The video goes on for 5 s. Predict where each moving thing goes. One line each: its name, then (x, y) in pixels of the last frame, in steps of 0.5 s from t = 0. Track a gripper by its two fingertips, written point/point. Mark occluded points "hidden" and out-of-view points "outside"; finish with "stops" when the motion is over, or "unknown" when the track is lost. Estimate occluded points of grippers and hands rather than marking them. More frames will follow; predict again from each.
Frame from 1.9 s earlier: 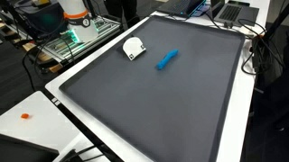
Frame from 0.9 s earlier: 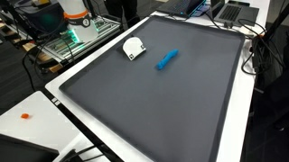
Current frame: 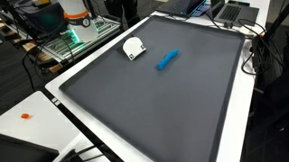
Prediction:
white dough scraper: (134, 48) (134, 48) (134, 48) (134, 48) (134, 48) (134, 48) (134, 48) (134, 48) (136, 47) (140, 43) (148, 35)
gripper: (112, 3)/(133, 3) (114, 7)/(134, 8) (118, 22)/(134, 25) (124, 32)/(140, 35) (126, 39)/(140, 44) (128, 41)/(141, 46) (131, 42)/(142, 46) (132, 44)/(142, 48) (137, 47)/(139, 48) (141, 45)/(142, 46) (150, 34)/(151, 34)

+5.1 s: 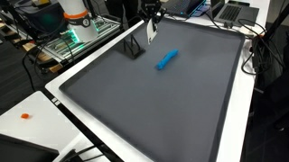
white dough scraper: (152, 31) (162, 29) (171, 29) (174, 31) (174, 32) (175, 34) (177, 38) (178, 43) (178, 45) (178, 47) (177, 48)
gripper: (153, 31)/(154, 31) (164, 26)/(165, 26) (170, 29)/(170, 29) (171, 32)/(172, 32) (171, 32)/(172, 32) (171, 34)/(172, 34) (174, 40)/(175, 39) (174, 44)/(175, 44) (175, 46)/(175, 46) (174, 48)/(175, 48) (174, 49)/(174, 49)

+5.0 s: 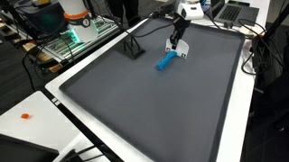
white dough scraper: (177, 48) (178, 46) (179, 44) (181, 41) (179, 44) (175, 47) (174, 48) (173, 49) (173, 50) (173, 49) (174, 47)
gripper: (174, 49)/(174, 49) (175, 47)/(175, 47) (176, 45)/(176, 44) (178, 42)/(178, 42) (176, 46)/(176, 45) (172, 49)/(172, 48) (170, 50)/(170, 49) (169, 51)/(169, 50) (169, 51)/(169, 50) (170, 49)/(170, 49) (171, 48)/(171, 47)

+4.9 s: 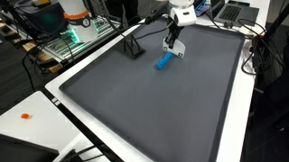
white dough scraper: (174, 47) (176, 45) (175, 47) (172, 50) (169, 52) (168, 53) (168, 53) stops
gripper: (171, 48)/(171, 48) (173, 45)/(173, 45) (171, 48)/(172, 48) (167, 51)/(167, 51) (165, 52)/(166, 52) (164, 54)/(164, 53) (165, 53)/(165, 52) stops

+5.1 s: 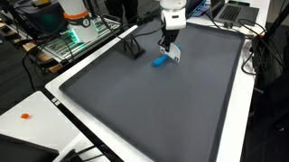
white dough scraper: (171, 51) (172, 49) (170, 50) (167, 53) (164, 55) (164, 56) (164, 55) (165, 52) (164, 44) (156, 37) (145, 36)
gripper: (167, 51)/(168, 51) (169, 49)/(170, 49) (167, 51)/(167, 51) (163, 54)/(164, 54) (161, 55)/(162, 55) (161, 56)/(161, 56) (161, 55)/(162, 55) (161, 54)/(162, 53) (163, 43)/(163, 42) (154, 35)/(155, 35) (145, 33)/(146, 33)

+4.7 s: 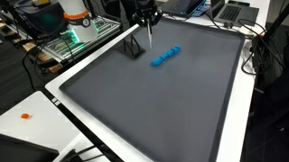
white dough scraper: (150, 35) (141, 37) (139, 41) (137, 44) (137, 46) (137, 46) (137, 47) (138, 46) (138, 46) (137, 47) (136, 47)
gripper: (150, 33)/(150, 33) (143, 35)/(143, 35) (140, 40)/(141, 40) (140, 43)/(141, 44) (140, 46)/(140, 46) (140, 46)/(141, 46) (140, 46)/(141, 46) (141, 45)/(142, 46) (141, 45)/(142, 45) (140, 47)/(140, 47) (137, 48)/(141, 49)

